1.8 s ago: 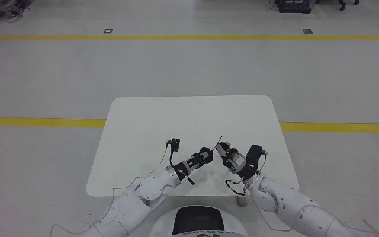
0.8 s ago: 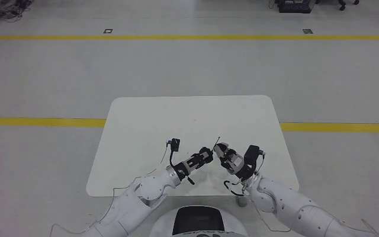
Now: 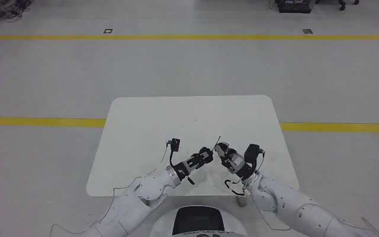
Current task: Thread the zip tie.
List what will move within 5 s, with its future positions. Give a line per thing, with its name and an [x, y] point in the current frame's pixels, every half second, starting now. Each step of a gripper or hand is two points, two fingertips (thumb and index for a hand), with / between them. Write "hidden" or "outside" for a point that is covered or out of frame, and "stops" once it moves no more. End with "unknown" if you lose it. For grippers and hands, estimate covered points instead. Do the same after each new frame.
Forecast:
robot's right gripper: [215, 144]/[216, 144] [214, 146]/[214, 145] [214, 147]/[214, 147] [214, 147]/[215, 146] [217, 161]/[233, 142] [216, 165]/[228, 148] [216, 164]/[227, 149] [226, 149]/[238, 137] [228, 131]/[239, 126] [234, 129]/[235, 139] [246, 140]/[235, 154]

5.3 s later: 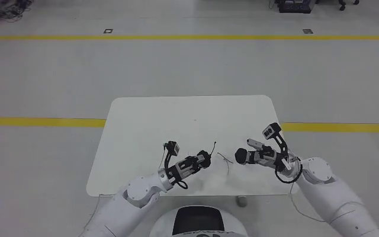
black zip tie: [213, 150] [217, 152] [216, 150] [214, 146] [208, 138] [210, 141] stops
robot's left gripper: [209, 155]/[209, 155] [215, 158]/[215, 158] [214, 152]/[214, 152] [213, 151]/[213, 151] [208, 144]/[208, 143] [210, 147]/[210, 146] stops
robot's right gripper: [249, 140]/[235, 156] [251, 144]/[228, 165] [252, 141]/[226, 162] [247, 136]/[220, 160] [247, 134]/[217, 159] [229, 137]/[212, 154] [220, 140]/[209, 151] [215, 144]/[211, 149] [215, 144]/[212, 148] [213, 146]/[213, 146] [215, 145]/[215, 146]

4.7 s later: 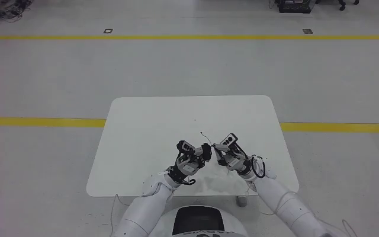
black zip tie: [210, 142] [211, 144] [213, 145] [214, 145] [215, 145] [217, 145] [217, 145] [218, 145] [219, 145] [219, 145] [218, 148]
robot's right gripper: [214, 146]/[214, 146] [216, 145]/[216, 145] [219, 145]/[219, 145] [220, 144]/[220, 145] [222, 143]/[222, 143] [224, 142]/[223, 142] [225, 142]/[225, 142] [226, 141]/[226, 142] [228, 141]/[228, 141] [230, 141]/[229, 141] [253, 134]/[227, 151]

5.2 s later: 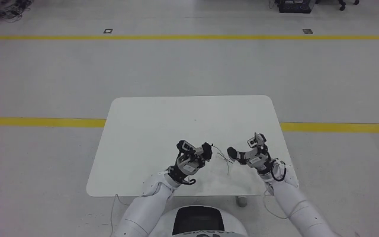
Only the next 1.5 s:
black zip tie: [217, 149] [209, 148] [201, 146] [193, 145]
robot's left gripper: [211, 146]/[210, 146] [194, 143]/[194, 143] [185, 144]/[185, 144] [185, 144]/[185, 144]
robot's right gripper: [257, 133]/[226, 152] [275, 134]/[243, 147] stops

